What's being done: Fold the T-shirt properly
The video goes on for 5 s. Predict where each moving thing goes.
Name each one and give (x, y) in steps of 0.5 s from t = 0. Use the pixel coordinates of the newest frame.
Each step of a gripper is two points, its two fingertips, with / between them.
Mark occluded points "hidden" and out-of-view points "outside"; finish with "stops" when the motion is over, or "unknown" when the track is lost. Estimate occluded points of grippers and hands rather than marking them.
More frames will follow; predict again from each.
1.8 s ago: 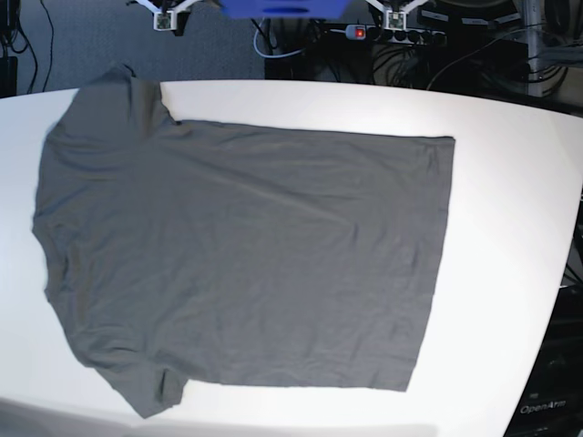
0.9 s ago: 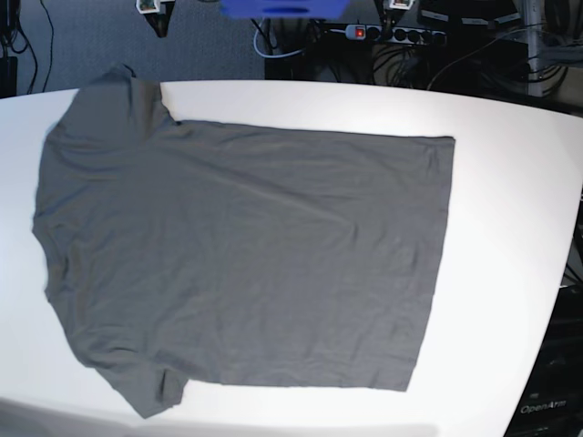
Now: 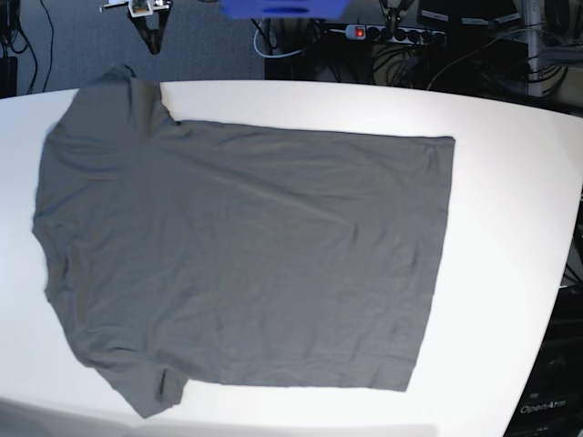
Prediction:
robot's left gripper: (390, 32)/(388, 32) (409, 51)/(390, 48) (426, 72)/(405, 71) (430, 89)/(409, 87) (430, 89)/(410, 87) (430, 89)/(410, 88) (430, 89)/(410, 88) (429, 88)/(409, 87) (429, 97)/(409, 96) (461, 120)/(443, 121) (467, 144)/(450, 145)
robot's right gripper: (150, 51)/(149, 51) (144, 61)/(128, 63) (142, 72)/(124, 74) (133, 79)/(115, 80) (124, 82)/(107, 84) (116, 86)/(114, 86) stops

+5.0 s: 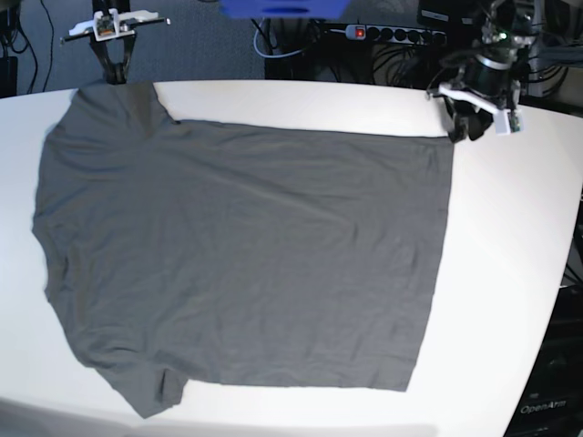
robot's left gripper: (467, 144)/(450, 145) (463, 154)/(447, 155) (450, 157)/(435, 157) (447, 161)/(432, 162) (435, 158)/(433, 159) (437, 154)/(436, 154) (455, 156)/(454, 157) (456, 167)/(454, 168) (459, 199)/(457, 199) (463, 226)/(462, 226) (462, 214)/(460, 214)
robot's right gripper: (114, 87)/(113, 88) (114, 87)/(113, 87) (114, 86)/(113, 87) (114, 86)/(113, 86) (114, 86)/(113, 87) (107, 91)/(105, 91) (92, 106)/(90, 106) (74, 141)/(72, 141) (75, 182)/(73, 183) (74, 198)/(72, 198) (91, 159)/(89, 159)

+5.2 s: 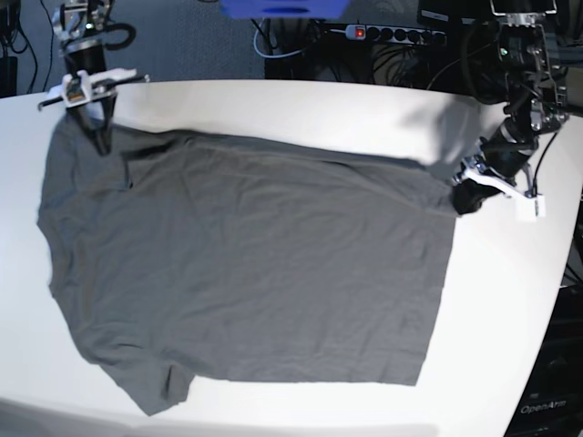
robot's right gripper: (101, 153)/(99, 153) (135, 146)/(133, 147) (152, 139)/(151, 140) (131, 136)/(127, 139) (136, 139)/(132, 142) (141, 148)/(138, 152) (139, 148)/(136, 152) (153, 142)/(138, 163) (152, 156)/(137, 176) (153, 149)/(139, 169) (153, 152)/(138, 171)

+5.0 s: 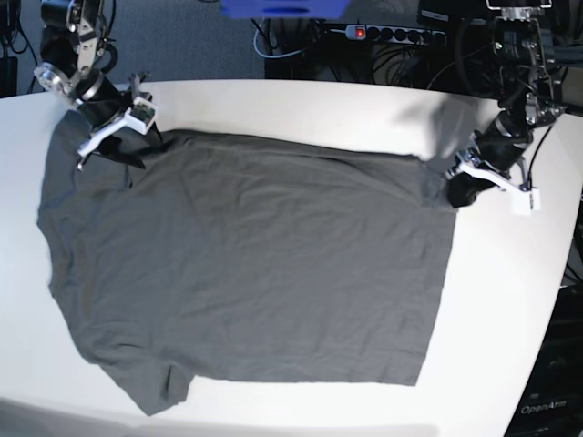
grey T-shirt: (236, 259) (236, 259) (236, 259) (237, 261) (239, 266) (240, 271) (240, 277) (240, 282) stops
robot's left gripper: (456, 207)/(454, 207) (456, 206)/(454, 206) (456, 206)/(454, 206) (456, 206)/(454, 207) (462, 217)/(461, 217) (472, 240)/(470, 241) (475, 252)/(473, 252) (479, 270)/(477, 271) (465, 285)/(464, 286) (471, 300)/(469, 300) (460, 299)/(459, 300)
robot's right gripper: (153, 152)/(138, 171) (156, 150)/(142, 171) (148, 163)/(147, 164) (143, 170)/(141, 172) (140, 198)/(139, 200) (138, 213)/(137, 215) (133, 235)/(132, 237) (129, 245)/(127, 247) (134, 245)/(132, 246) (132, 259)/(131, 261) (138, 254)/(136, 255)

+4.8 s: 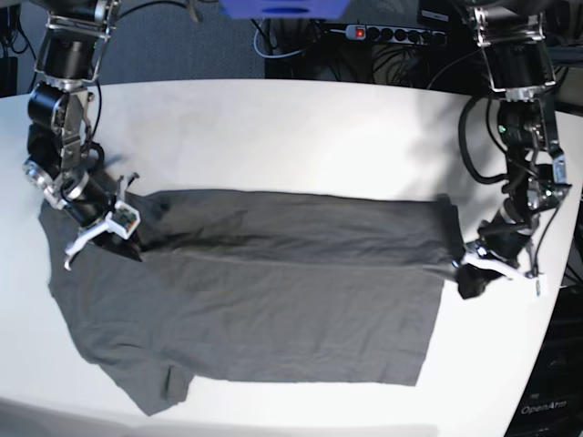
robot's left gripper: (466, 299)/(465, 299) (461, 307)/(459, 308) (461, 306)/(460, 306) (461, 306)/(460, 306) (472, 302)/(448, 309) (467, 308)/(443, 315) (455, 303)/(431, 308) stops
robot's right gripper: (136, 262)/(135, 264) (138, 252)/(137, 253) (141, 260)/(140, 262) (142, 260)/(141, 261) (142, 259)/(141, 261) (137, 257)/(136, 259) (148, 239)/(132, 257) (125, 262)/(107, 280) (108, 250)/(89, 266) (113, 206)/(94, 223) (62, 276)/(37, 281)

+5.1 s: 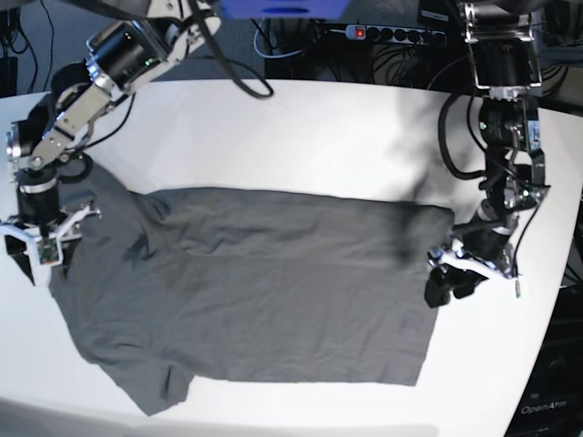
robot's right gripper: (53, 277)/(27, 280) (77, 221)/(53, 227) (50, 232)/(25, 235) (59, 237)/(34, 236) (103, 223)/(77, 228) (92, 238)/(66, 237) (105, 216)/(81, 217) (127, 223)/(104, 235) (130, 213)/(110, 229) (118, 242)/(98, 258) (134, 220)/(113, 234)

